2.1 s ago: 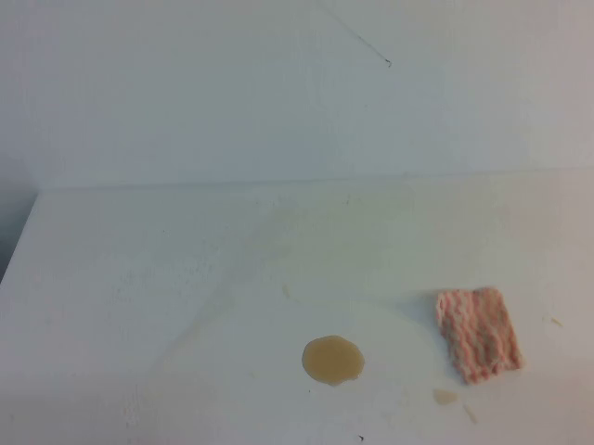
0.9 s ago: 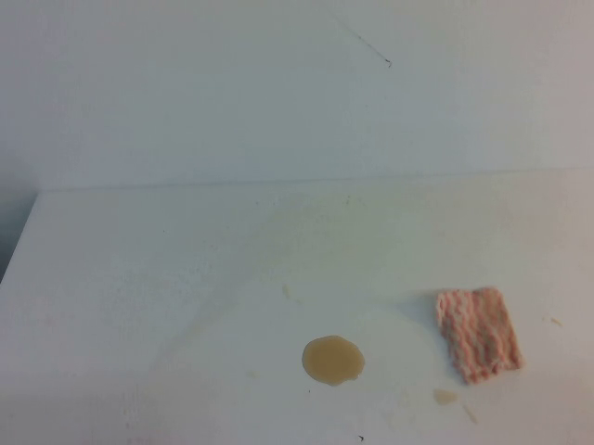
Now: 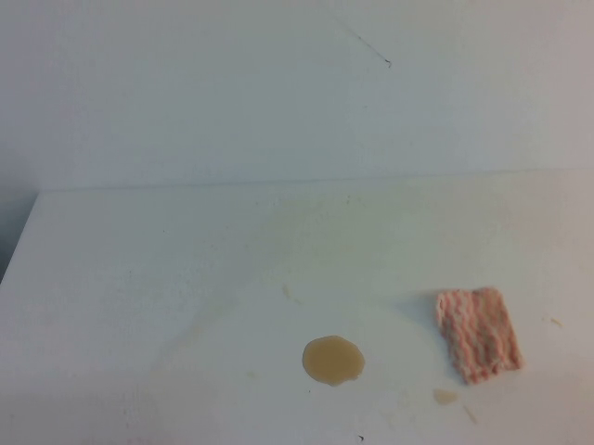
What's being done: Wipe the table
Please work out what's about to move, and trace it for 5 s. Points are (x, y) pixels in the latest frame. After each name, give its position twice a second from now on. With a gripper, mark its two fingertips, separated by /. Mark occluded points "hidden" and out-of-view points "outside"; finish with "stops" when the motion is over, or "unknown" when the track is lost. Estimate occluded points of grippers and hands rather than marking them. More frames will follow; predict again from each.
black robot gripper: outside outside outside outside outside outside outside (532, 314)/(561, 314) (508, 322)/(536, 319) (475, 339)/(502, 331) (462, 371)/(495, 362)

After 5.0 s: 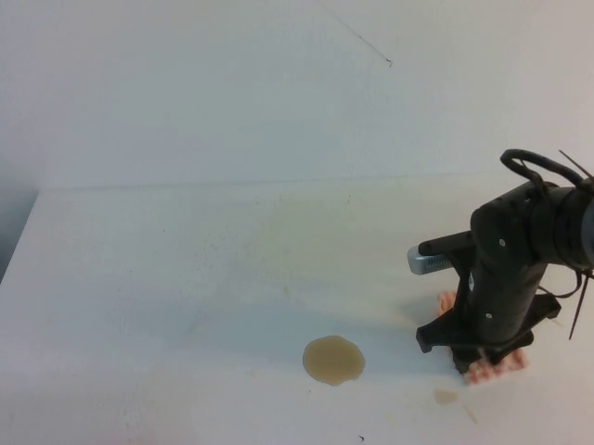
pink and white cloth: (481, 335) (480, 335) (426, 341) (357, 358) (340, 355) (357, 337) (395, 302) (436, 303) (470, 336) (477, 342) (477, 342)
black robot gripper: (462, 371)/(495, 362) (475, 367)/(490, 362) (426, 367)/(440, 359) (368, 390)/(380, 380) (354, 388)/(366, 378) (371, 370)/(383, 359) (406, 330)/(420, 322) (444, 317)/(464, 310) (475, 335)/(505, 325) outside outside

